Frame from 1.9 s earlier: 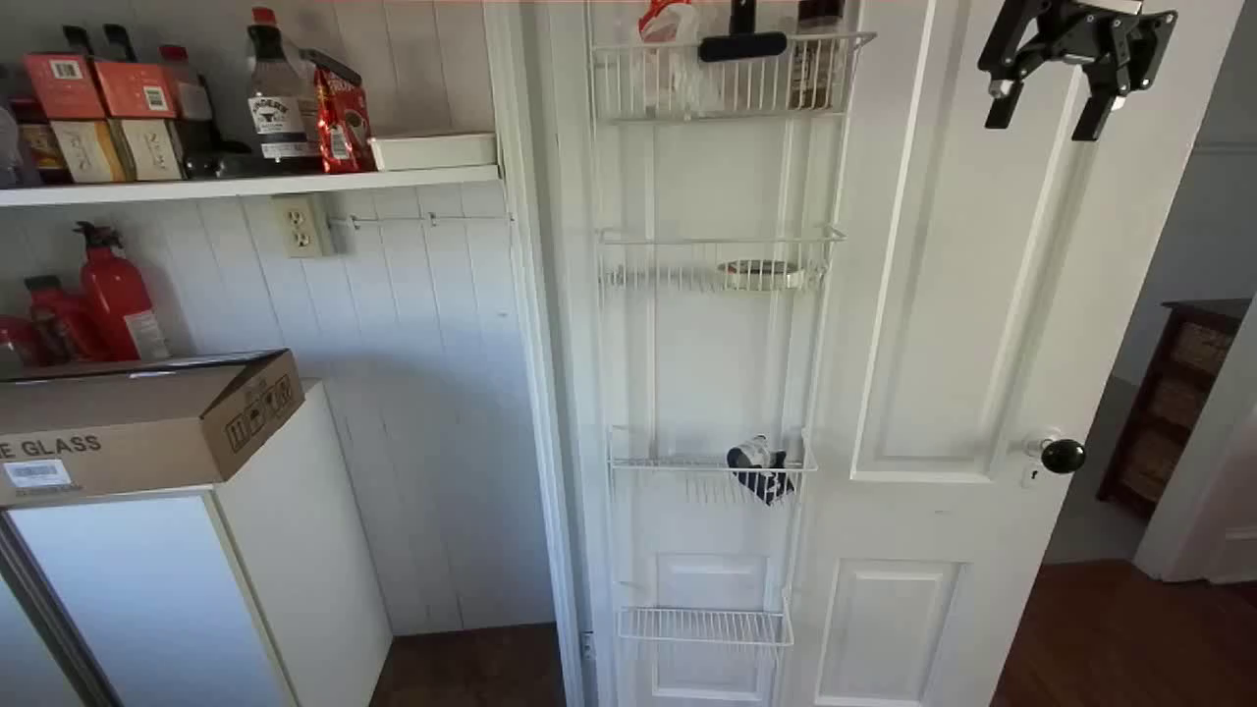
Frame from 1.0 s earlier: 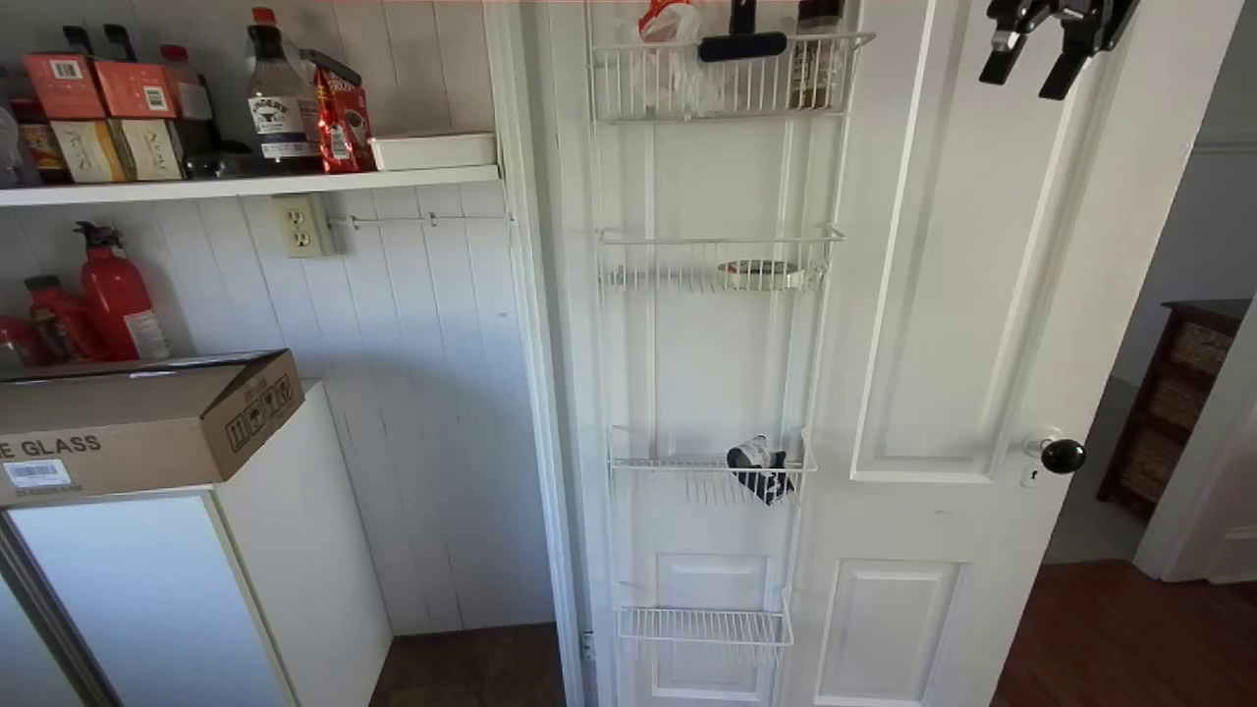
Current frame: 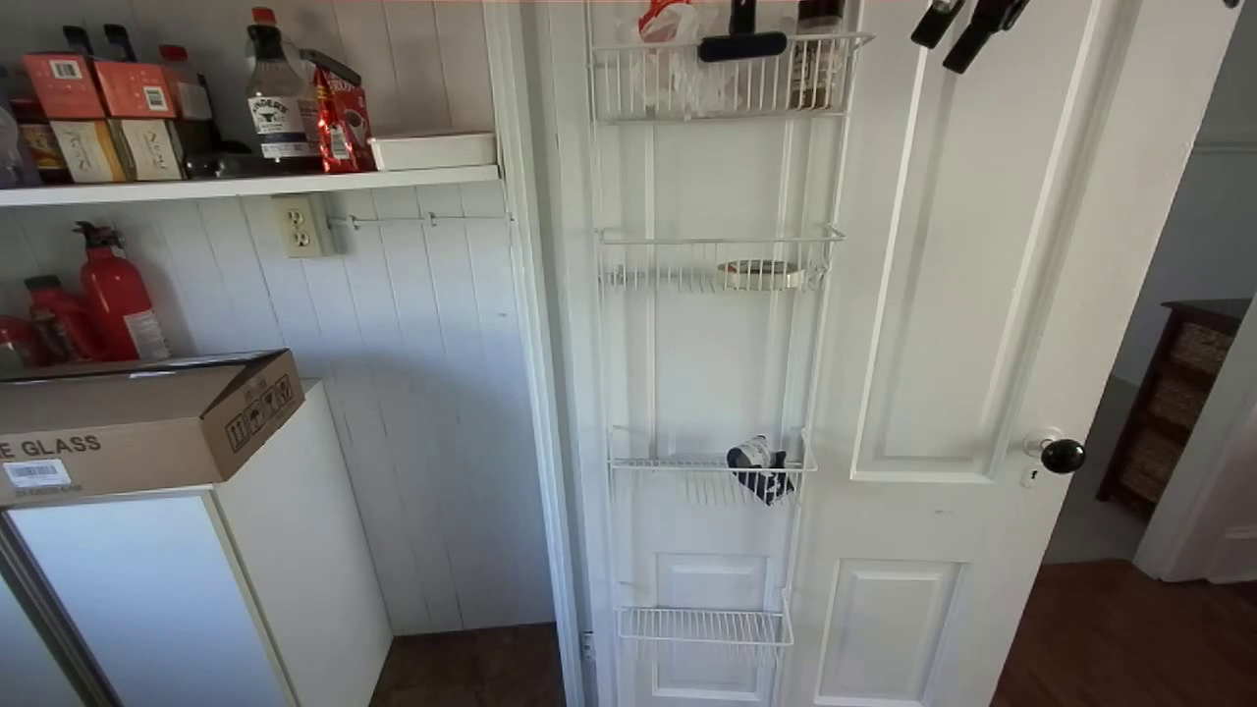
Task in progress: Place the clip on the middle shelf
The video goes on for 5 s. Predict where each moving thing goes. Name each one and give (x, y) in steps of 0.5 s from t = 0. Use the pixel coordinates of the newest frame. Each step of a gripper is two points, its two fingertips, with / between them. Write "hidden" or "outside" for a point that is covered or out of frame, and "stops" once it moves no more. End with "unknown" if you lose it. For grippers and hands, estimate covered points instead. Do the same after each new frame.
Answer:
gripper: (954, 68)/(925, 46) (941, 36)/(929, 20) outside outside (812, 12)/(815, 9) outside outside outside outside outside/(753, 0) outside

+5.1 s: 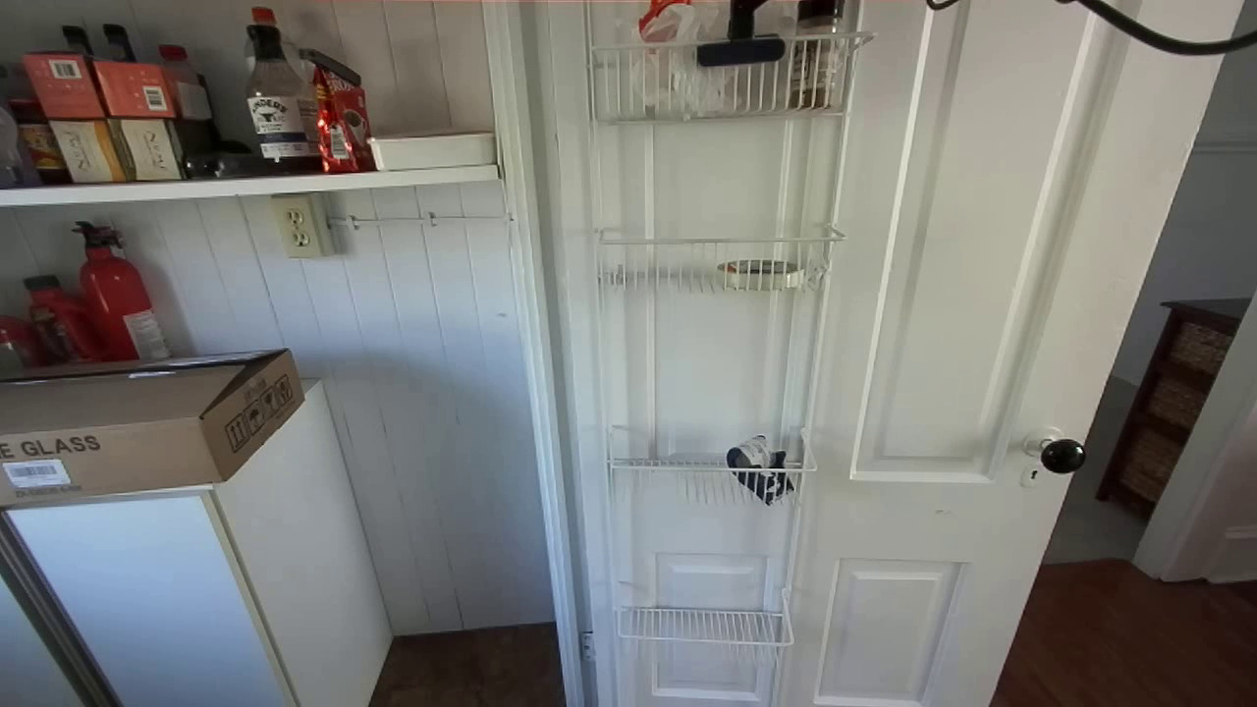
black T-shaped bag clip: (740, 39) (740, 43) (749, 29) (758, 15) (769, 22) (790, 90) (810, 152) (804, 173) (795, 194) (781, 209) (768, 222)
gripper: outside outside outside outside outside (789, 40)/(791, 40) (810, 114)/(811, 115) (804, 134)/(805, 136) (797, 160)/(798, 162) (784, 175)/(784, 178) (772, 189)/(772, 191)

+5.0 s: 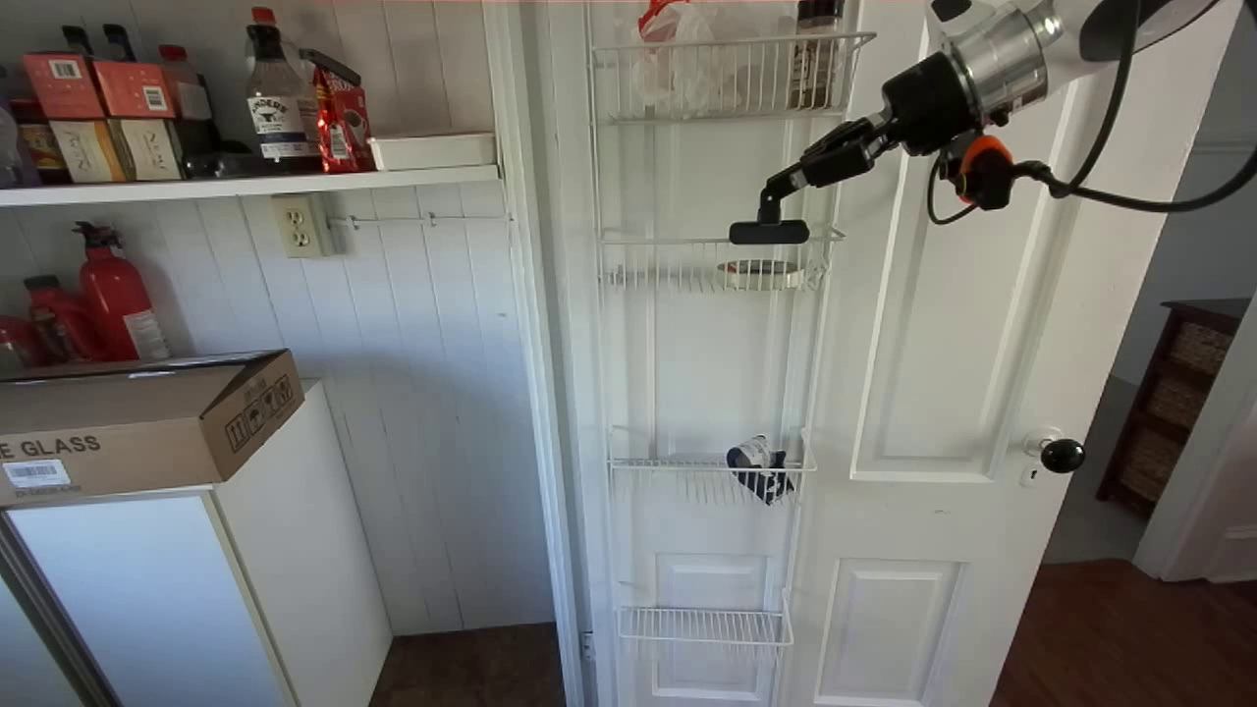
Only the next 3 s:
gripper: (772, 189)/(772, 191) (764, 201)/(764, 204) (764, 201)/(763, 208) (772, 193)/(773, 208) (794, 193)/(794, 203) (854, 188)/(868, 187) (938, 143)/(968, 129)

